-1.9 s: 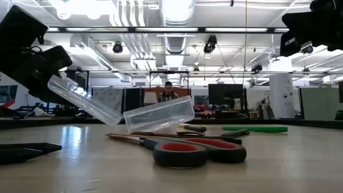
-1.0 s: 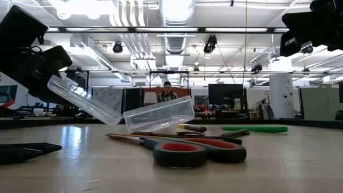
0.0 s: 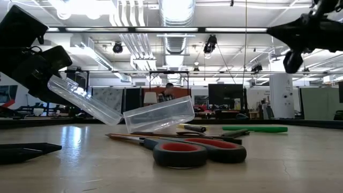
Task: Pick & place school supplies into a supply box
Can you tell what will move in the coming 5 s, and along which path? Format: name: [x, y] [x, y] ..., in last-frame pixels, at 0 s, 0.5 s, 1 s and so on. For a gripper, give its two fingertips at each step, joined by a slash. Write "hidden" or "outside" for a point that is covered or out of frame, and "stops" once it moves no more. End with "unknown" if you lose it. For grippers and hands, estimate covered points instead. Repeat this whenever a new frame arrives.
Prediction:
clear plastic supply box with hinged lid: [124, 108] [124, 108] [125, 107] [126, 107] [127, 107] [116, 108] [101, 109] [101, 109] [101, 109] [106, 110] [129, 113]
scissors with red and grey handles: [183, 148] [183, 148] [183, 148] [183, 148] [183, 148] [183, 148] [183, 148] [182, 148] [180, 148] [188, 147] [226, 144]
orange pencil: [162, 142] [162, 142] [162, 142] [162, 142] [162, 142] [162, 142] [162, 142] [162, 142] [162, 142] [170, 141] [203, 138]
dark brown click pen: [187, 137] [187, 137] [187, 137] [187, 137] [187, 137] [187, 137] [187, 137] [187, 137] [187, 137] [191, 137] [208, 134]
grey pen: [235, 133] [235, 133] [235, 133] [235, 133] [235, 133] [235, 133] [235, 133] [235, 133] [235, 133] [236, 133] [242, 132]
robot's left gripper: [79, 106]/[79, 105] [79, 106]/[79, 105] [79, 106]/[79, 105] [83, 99]/[83, 99] [64, 90]/[64, 90] [61, 40]/[61, 39] [61, 48]/[61, 48] [60, 53]/[60, 53] [59, 55]/[59, 55] [60, 57]/[60, 56] [70, 46]/[70, 46]
robot's right gripper: [266, 32]/[265, 33] [261, 54]/[261, 55] [251, 66]/[251, 67] [264, 84]/[269, 88] [264, 101]/[269, 104] [258, 123]/[262, 124] [241, 97]/[242, 103] [214, 100]/[218, 110] [179, 136]/[196, 143] [195, 150]/[213, 151] [238, 132]/[250, 129]

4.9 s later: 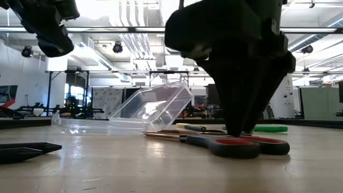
scissors with red and grey handles: [226, 144] [226, 144] [229, 145] [224, 145] [183, 104] [142, 63] [115, 101] [93, 131] [93, 131] [93, 131] [96, 131]
robot's left gripper: [70, 47]/[69, 47] [70, 46]/[70, 46] [70, 46]/[70, 46] [70, 46]/[70, 46] [70, 46]/[70, 46] [63, 53]/[63, 52] [66, 42]/[66, 41] [64, 69]/[64, 69] [66, 77]/[66, 76] [83, 97]/[69, 96] [104, 116]/[90, 117]
robot's right gripper: [237, 134]/[248, 131] [244, 132]/[258, 129] [244, 170]/[260, 161] [260, 173]/[264, 168] [274, 102]/[276, 103] [153, 60]/[156, 63] [145, 81]/[145, 81] [135, 73]/[139, 76] [156, 69]/[167, 77] [183, 55]/[191, 61] [192, 62]/[199, 66]

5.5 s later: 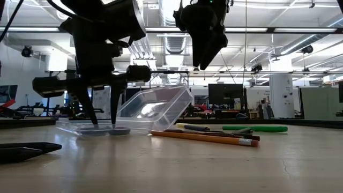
clear plastic supply box with hinged lid: [130, 113] [132, 113] [133, 113] [133, 113] [130, 113] [127, 113] [124, 113] [117, 114] [114, 114] stops
scissors with red and grey handles: [104, 130] [115, 130] [126, 129] [127, 129] [123, 129] [117, 129] [116, 129] [115, 124] [119, 127] stops
robot's left gripper: [112, 125]/[99, 128] [124, 124]/[112, 128] [134, 120]/[119, 127] [135, 124]/[116, 132] [131, 128]/[118, 132] [119, 134]/[106, 137] [111, 147]/[99, 150] [119, 127]/[114, 128] [130, 97]/[130, 97] [128, 117]/[116, 120] [130, 120]/[119, 123]
robot's right gripper: [196, 67]/[202, 70] [192, 65]/[199, 69] [190, 65]/[197, 69] [190, 65]/[197, 69] [183, 63]/[191, 67] [184, 65]/[192, 69] [186, 69]/[194, 73] [186, 68]/[193, 72] [184, 64]/[191, 68] [186, 59]/[193, 63] [187, 61]/[193, 64]

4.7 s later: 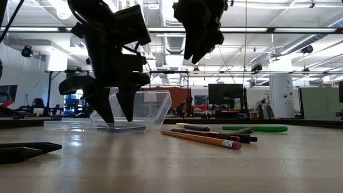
clear plastic supply box with hinged lid: [114, 114] [114, 114] [115, 114] [114, 114] [114, 110] [113, 105] [113, 100] [116, 110] [120, 110] [114, 114] [114, 114]
scissors with red and grey handles: [120, 128] [120, 128] [122, 128] [121, 128] [124, 124] [127, 119] [130, 114] [148, 117] [153, 120] [148, 118] [148, 118]
robot's left gripper: [129, 121]/[114, 126] [131, 123]/[122, 125] [123, 141]/[114, 144] [120, 138]/[116, 139] [132, 98]/[128, 98] [141, 100]/[140, 101] [137, 115]/[136, 117] [154, 106]/[152, 108] [137, 117]/[135, 118] [122, 109]/[119, 109] [140, 88]/[141, 88]
robot's right gripper: [186, 59]/[193, 63] [186, 61]/[193, 64] [187, 63]/[194, 66] [187, 63]/[194, 66] [187, 63]/[194, 66] [187, 57]/[195, 60] [192, 48]/[200, 52] stops

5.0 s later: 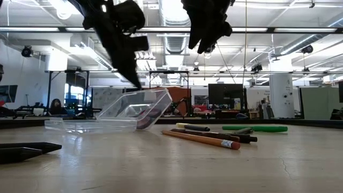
clear plastic supply box with hinged lid: [114, 114] [123, 112] [108, 110] [82, 110] [84, 109] stops
scissors with red and grey handles: [148, 118] [151, 122] [126, 127] [103, 127] stops
green marker: [255, 129] [255, 129] [255, 129] [255, 129] [255, 129] [255, 129] [255, 129] [235, 120] [163, 69] [126, 91] [128, 127]
grey pen: [243, 132] [243, 132] [243, 132] [243, 132] [243, 132] [243, 132] [243, 132] [237, 131] [228, 132] stops
robot's left gripper: [140, 88]/[141, 88] [150, 118]/[151, 119] [125, 123]/[123, 123] [134, 85]/[134, 83] [126, 48]/[128, 44] [114, 37]/[116, 32] [112, 32]/[114, 26] [99, 36]/[100, 30] [80, 36]/[81, 30] [70, 32]/[72, 26] [68, 33]/[69, 28]
robot's right gripper: [190, 49]/[198, 53] [191, 49]/[199, 54] [191, 49]/[200, 54] [196, 65]/[206, 70] [218, 102]/[227, 101] [234, 122]/[241, 120] [243, 136]/[247, 134] [221, 120]/[221, 120] [153, 69]/[153, 70] [115, 88]/[116, 89] [116, 87]/[126, 94]

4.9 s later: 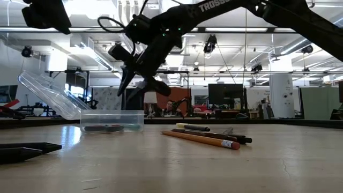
yellow highlighter: [190, 127] [190, 127] [190, 127] [190, 127] [190, 127] [191, 127] [188, 118] [164, 96] [134, 89] [132, 103] [130, 117]
black pen: [197, 128] [197, 128] [197, 128] [197, 128] [197, 128] [193, 128] [187, 128] [182, 128] stops
robot's left gripper: [69, 33]/[70, 28] [67, 34]/[68, 29] [55, 60]/[57, 57] [46, 66]/[42, 59] [23, 76]/[14, 68] [16, 47]/[5, 37] [9, 46]/outside [22, 65]/[16, 60] [17, 54]/[9, 47] outside outside
robot's right gripper: [118, 94]/[126, 100] [129, 71]/[139, 79] [166, 72]/[173, 77] [211, 72]/[212, 77] [215, 100]/[223, 101] [198, 130]/[208, 128] [202, 136]/[203, 136] [155, 78]/[155, 79] [122, 86]/[123, 87] [119, 85]/[132, 96] [179, 90]/[186, 93]

